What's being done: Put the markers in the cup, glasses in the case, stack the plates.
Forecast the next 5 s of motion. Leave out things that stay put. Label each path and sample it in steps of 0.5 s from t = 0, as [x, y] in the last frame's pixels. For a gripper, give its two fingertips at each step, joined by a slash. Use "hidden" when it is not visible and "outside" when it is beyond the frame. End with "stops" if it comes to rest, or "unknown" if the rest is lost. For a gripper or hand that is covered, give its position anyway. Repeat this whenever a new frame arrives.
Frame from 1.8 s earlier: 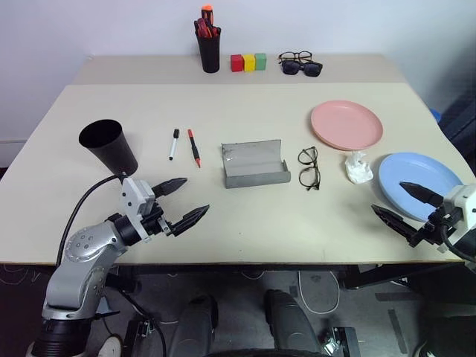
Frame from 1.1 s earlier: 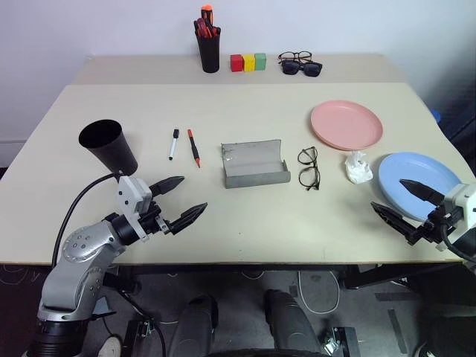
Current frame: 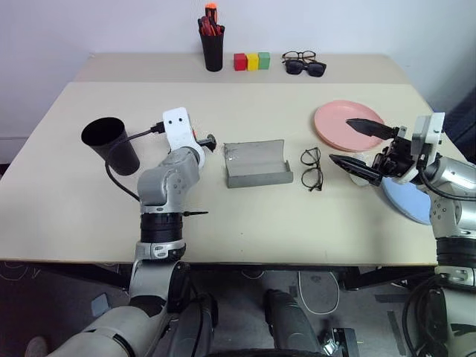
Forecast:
red and black marker: [194, 148] hidden hidden hidden hidden hidden [163, 52] [85, 65] [80, 75] [77, 83] [121, 139]
left gripper: [177, 145]/[204, 147] [181, 148]/[204, 148] [184, 151]/[205, 149] [188, 152]/[204, 150] [191, 152]/[201, 151] [199, 148]/[204, 147] [161, 62]/[167, 62] [86, 79]/[94, 77] [81, 86]/[89, 85] [77, 92]/[84, 91] [68, 112]/[103, 108]
right gripper: [346, 120]/[329, 155] [342, 129]/[327, 163] [339, 137]/[325, 171] [338, 139]/[325, 173] [339, 138]/[325, 172] [340, 136]/[326, 170] [326, 132]/[313, 167] [291, 129]/[285, 168] [290, 131]/[284, 170] [291, 132]/[284, 170] [297, 130]/[289, 168]

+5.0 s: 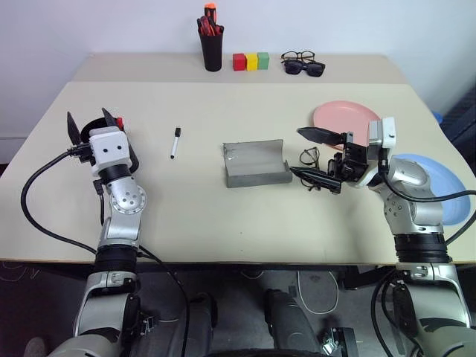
white marker with black cap: [174, 144] hidden hidden hidden hidden [151, 78] [109, 80] [72, 94] [85, 100] hidden hidden
left gripper: [68, 112]/[103, 108] [150, 123]/[184, 118] [157, 138]/[185, 136] [167, 146]/[180, 146] [181, 133]/[187, 133] [165, 102]/[171, 102] [109, 89]/[115, 87] [71, 101]/[79, 100] [84, 107]/[91, 106] [79, 119]/[110, 116] [203, 136]/[226, 150]
right gripper: [297, 130]/[289, 168] [306, 137]/[296, 171] [315, 139]/[301, 172] [320, 142]/[304, 174] [322, 141]/[306, 172] [310, 141]/[296, 175] [294, 140]/[284, 176] [286, 138]/[278, 175] [289, 140]/[281, 176] [292, 139]/[284, 176] [328, 169]/[314, 201]

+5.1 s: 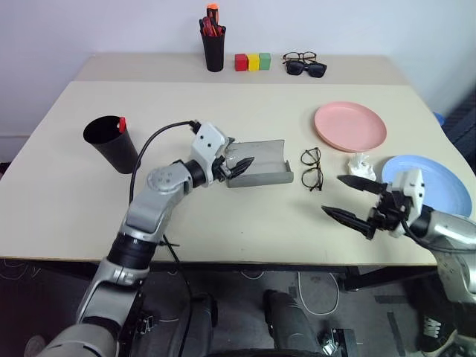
gray glasses case: [256, 164] [263, 164] [265, 169] [261, 186] [256, 195] [254, 196] stops
thin-framed eyeglasses: [311, 168] [311, 168] [311, 168] [311, 168] [311, 168] [311, 168] [311, 168] [311, 168] [299, 163] [283, 149] [260, 167]
left gripper: [234, 139]/[254, 158] [257, 165]/[260, 188] [252, 184]/[254, 190] [248, 204]/[250, 210] [245, 203]/[248, 215] [246, 176]/[254, 203] [236, 167]/[246, 203] [224, 178]/[234, 215] [221, 176]/[233, 212] [218, 175]/[231, 211] [210, 182]/[221, 216]
right gripper: [337, 177]/[321, 207] [373, 197]/[347, 225] [376, 202]/[347, 228] [369, 194]/[342, 220] [360, 183]/[335, 208] [344, 172]/[324, 189] [326, 166]/[309, 179] [314, 165]/[301, 174] [302, 163]/[299, 166] [288, 151]/[287, 153] [266, 170]/[265, 173]

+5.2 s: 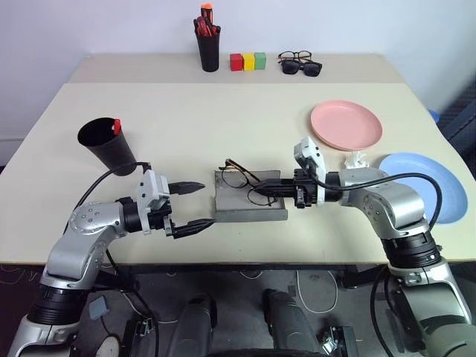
gray glasses case: [253, 197] [253, 197] [253, 197] [253, 197] [254, 200] [260, 218] [260, 228] [259, 228] [258, 228] stops
thin-framed eyeglasses: [248, 184] [246, 202] [252, 202] [252, 202] [253, 204] [255, 210] hidden hidden hidden hidden hidden
blue plate: [423, 188] [423, 188] [431, 194] [431, 194] [431, 194] [431, 194] [431, 194] [431, 194] [427, 182] [409, 139] [364, 115]
left gripper: [205, 186]/[216, 220] [202, 184]/[213, 218] [211, 152]/[221, 169] [238, 151]/[238, 154] [241, 169]/[241, 173] [248, 194]/[246, 197] [262, 189]/[259, 204] [279, 171]/[274, 209] [279, 169]/[277, 206] [273, 163]/[276, 200] [258, 160]/[267, 196]
right gripper: [254, 186]/[254, 190] [257, 184]/[256, 208] [307, 193]/[300, 227] [336, 216]/[325, 255] [341, 219]/[328, 257] [349, 207]/[330, 238] [372, 194]/[345, 214] [398, 191]/[372, 201] [393, 184]/[385, 187] [378, 143]/[370, 147] [346, 112]/[334, 122]

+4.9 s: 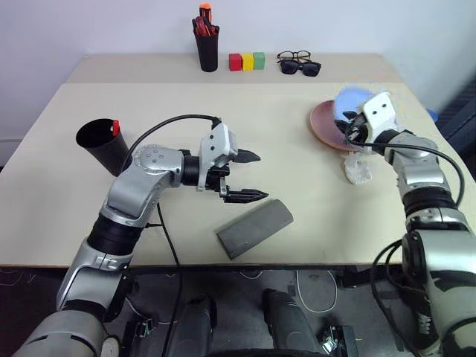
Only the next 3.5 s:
blue plate: [369, 114] [346, 121] stops
crumpled white tissue: [357, 169] [357, 169] [357, 169] [353, 166] [356, 138] [348, 135] [340, 132] [335, 130]
left gripper: [260, 159]/[269, 195] [248, 166]/[259, 199] [255, 167]/[265, 201] [244, 168]/[254, 201] [242, 165]/[253, 197] [228, 159]/[244, 187] [214, 153]/[236, 178] [203, 149]/[229, 170]
right gripper: [343, 113]/[335, 121] [361, 108]/[332, 126] [373, 156]/[347, 167] [359, 167]/[340, 173] [362, 141]/[348, 144] [375, 139]/[354, 149] [387, 137]/[360, 154] [399, 150]/[368, 170]

